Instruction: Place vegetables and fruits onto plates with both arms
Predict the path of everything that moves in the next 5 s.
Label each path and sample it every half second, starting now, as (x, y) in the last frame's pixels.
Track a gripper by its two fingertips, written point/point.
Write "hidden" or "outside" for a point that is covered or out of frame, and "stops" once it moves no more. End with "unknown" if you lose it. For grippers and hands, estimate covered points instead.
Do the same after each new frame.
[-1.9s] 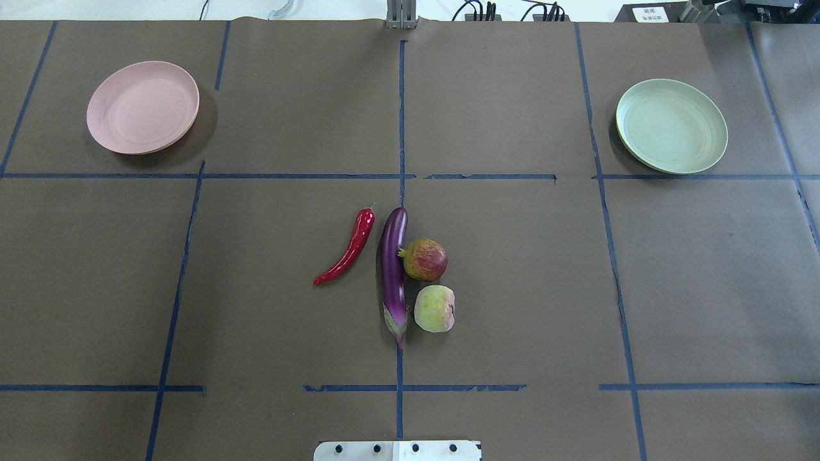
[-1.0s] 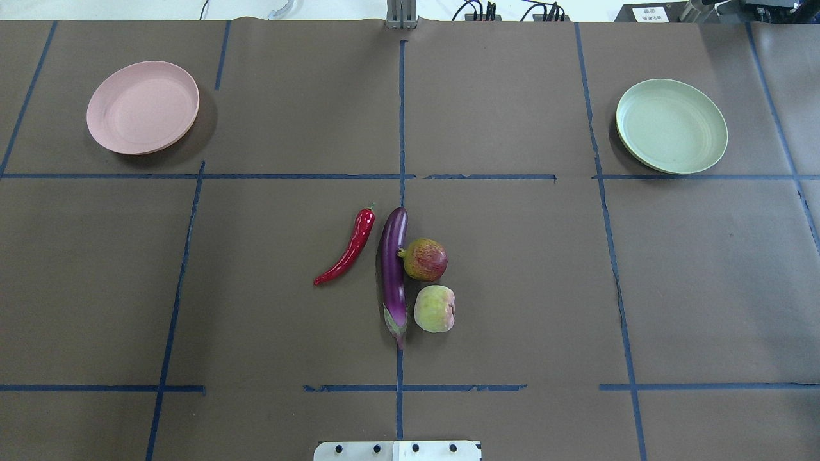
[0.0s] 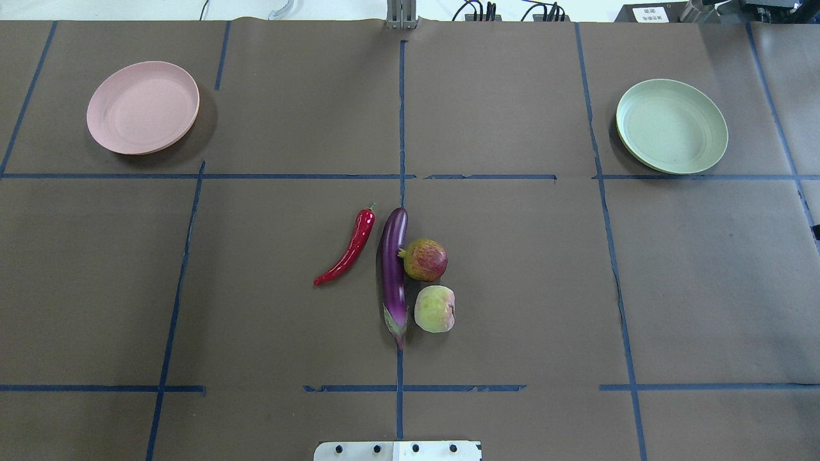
pale green peach: (434, 309) (434, 309) (434, 309) (434, 309) (434, 309) (434, 309) (464, 294) (535, 258) (606, 221) (664, 172) (685, 140)
robot's left gripper: outside outside outside outside outside outside outside outside outside outside (54, 184)/(98, 184)
robot's right gripper: outside (672, 200)/(717, 207) (515, 222)/(563, 236) (423, 255)/(472, 274) (419, 287)/(469, 304) (415, 295)/(464, 311) (412, 299)/(458, 314) (466, 280)/(501, 290) (567, 247)/(605, 250) (647, 167)/(684, 163) (672, 127)/(708, 124)

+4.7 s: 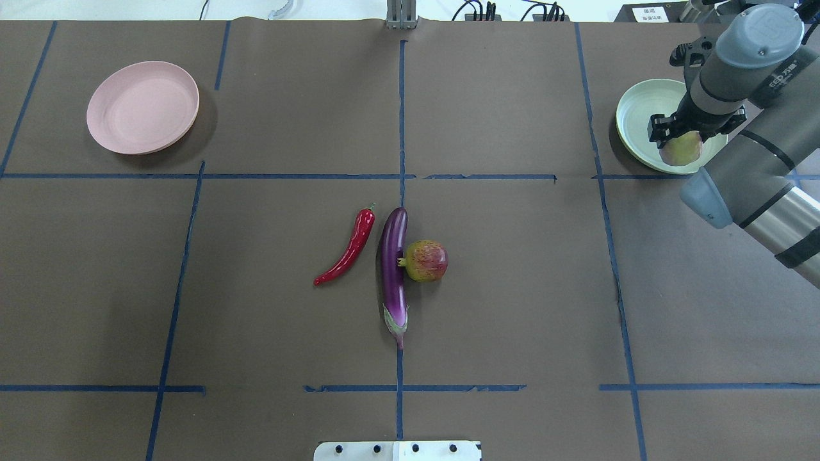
pale green peach: (682, 145) (687, 136) (691, 128) (688, 123) stops
purple eggplant: (393, 274) (393, 274) (393, 274) (393, 274) (393, 274) (393, 274) (380, 253) (366, 232) (287, 183) (204, 132) (141, 97)
robot's left gripper: outside (135, 191)/(179, 195) (276, 240)/(325, 241) (343, 283)/(393, 282) (360, 294)/(409, 294) (366, 311)/(412, 312) (381, 313)/(403, 313) (349, 262)/(365, 260) (280, 196)/(296, 192) (194, 152)/(209, 151) (125, 135)/(141, 135)
robot's right gripper: (659, 145)/(696, 142) (676, 124)/(711, 121) (663, 114)/(710, 111) (646, 113)/(691, 111) (643, 113)/(688, 111) (643, 113)/(688, 111) (643, 114)/(688, 112) (630, 112)/(676, 114) (558, 132)/(602, 147) (486, 183)/(529, 206) (450, 216)/(496, 238)

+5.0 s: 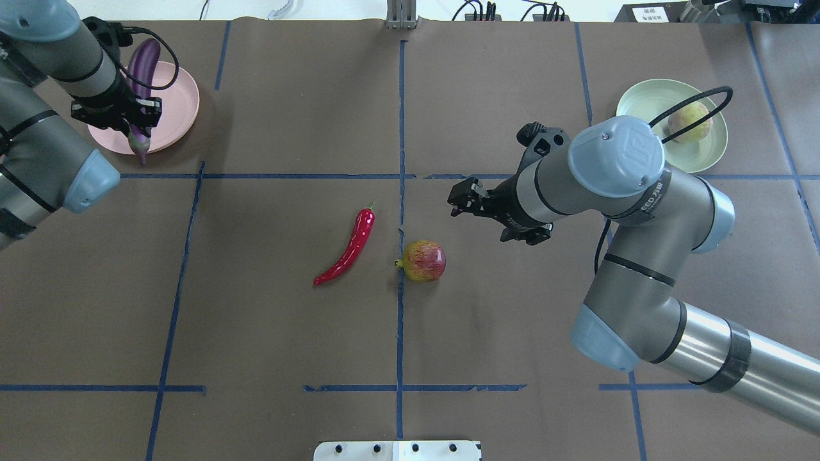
purple eggplant: (141, 97) (121, 105) (125, 112) (126, 113) (126, 113) (126, 113) (126, 113) hidden hidden (126, 113) (126, 113)
red-green pomegranate: (424, 260) (424, 260) (424, 260) (424, 260) (423, 260) (421, 260) (456, 225) (541, 154) (616, 121) (661, 99) (664, 96)
robot's left gripper: (125, 135)/(141, 135) (105, 131)/(135, 130) (103, 122)/(151, 117) (104, 121)/(151, 116) (104, 121)/(152, 116) (113, 118)/(161, 112) (186, 142)/(231, 128) (252, 190)/(297, 174) (264, 202)/(309, 188) (286, 229)/(332, 217) (316, 249)/(360, 257)
robot's right gripper: (450, 216)/(496, 238) (426, 241)/(473, 261) (413, 251)/(460, 269) (408, 254)/(455, 270) (400, 251)/(446, 266) (399, 252)/(441, 266) (428, 226)/(468, 241) (527, 140)/(569, 150) (624, 100)/(666, 107) (634, 98)/(680, 105) (632, 96)/(679, 103)

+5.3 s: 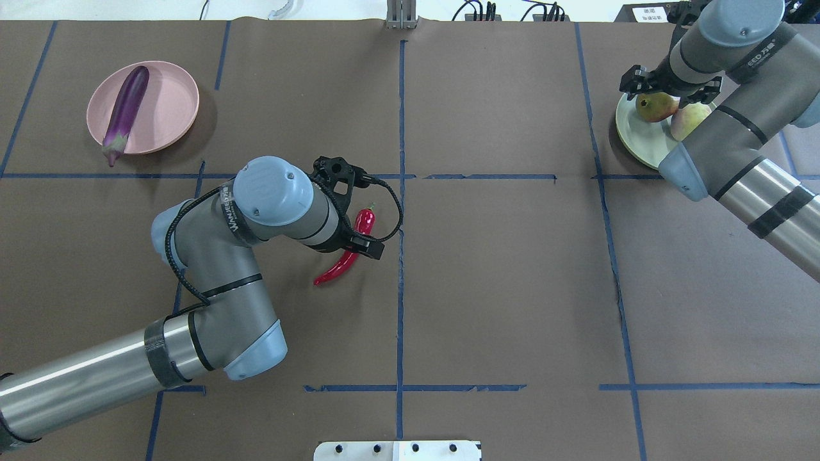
red chili pepper: (350, 248) (350, 248) (345, 227) (282, 182) (215, 137) (176, 115) (164, 111) stops
robot's left gripper: (329, 240)/(372, 255) (349, 233)/(380, 244) (354, 217)/(366, 221) (289, 139)/(303, 139) (180, 97)/(193, 95) (136, 94)/(150, 93) (118, 77)/(167, 74) (59, 111)/(109, 112) outside outside outside
robot's right gripper: (630, 97)/(677, 104) (616, 102)/(663, 111) (647, 129)/(695, 143) (685, 151)/(734, 166) (696, 158)/(746, 174) (697, 158)/(747, 173) (704, 153)/(754, 169) (777, 147)/outside outside outside outside

